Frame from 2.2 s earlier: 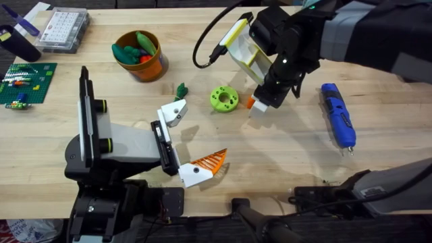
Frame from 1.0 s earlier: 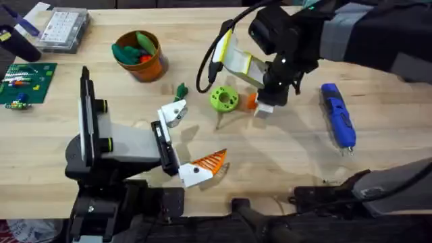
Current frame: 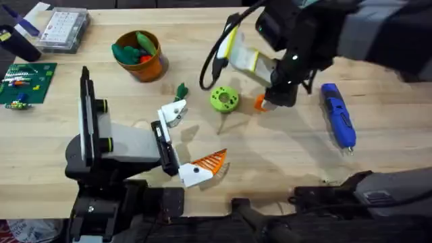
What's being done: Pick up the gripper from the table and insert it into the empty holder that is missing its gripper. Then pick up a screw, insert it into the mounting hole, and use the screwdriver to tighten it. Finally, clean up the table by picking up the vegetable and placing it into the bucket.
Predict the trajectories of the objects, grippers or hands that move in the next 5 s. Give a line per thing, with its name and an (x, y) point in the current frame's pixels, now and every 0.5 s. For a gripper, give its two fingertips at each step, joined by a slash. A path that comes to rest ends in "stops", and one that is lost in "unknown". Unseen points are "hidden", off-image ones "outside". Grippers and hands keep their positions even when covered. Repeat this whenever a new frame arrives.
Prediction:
orange gripper finger: (262, 102) (265, 111) (242, 117) (248, 93) (231, 95) (217, 107) (209, 110) (201, 109) (198, 108) (195, 107) (194, 107)
robot's right gripper: (266, 103)/(266, 103) (270, 110)/(270, 110) (245, 116)/(245, 116) (256, 93)/(256, 93) (239, 95)/(239, 95) (225, 108)/(225, 108) (214, 111)/(214, 111) (210, 108)/(210, 108) (205, 108)/(205, 108) (201, 104)/(201, 104) (201, 108)/(201, 108)

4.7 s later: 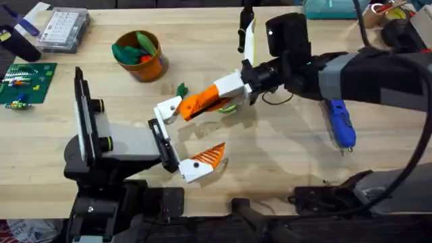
orange gripper finger: (194, 106) (194, 108) (185, 111) (182, 111) (182, 110) (183, 111) (187, 113) stops
robot's right gripper: (200, 104)/(200, 104) (200, 108)/(200, 108) (188, 110)/(188, 110) (185, 108)/(185, 108) (180, 105)/(183, 109) (179, 104)/(186, 112) (178, 102)/(189, 116) (186, 96)/(195, 111) (191, 103)/(198, 115) (194, 109)/(196, 111) (194, 109)/(194, 109)

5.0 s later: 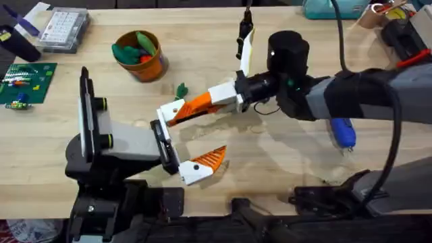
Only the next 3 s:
robot's right gripper: (194, 109)/(194, 109) (193, 107)/(193, 107) (193, 107)/(194, 107) (193, 105)/(194, 105) (191, 103)/(191, 103) (188, 102)/(188, 102) (187, 101)/(189, 103)

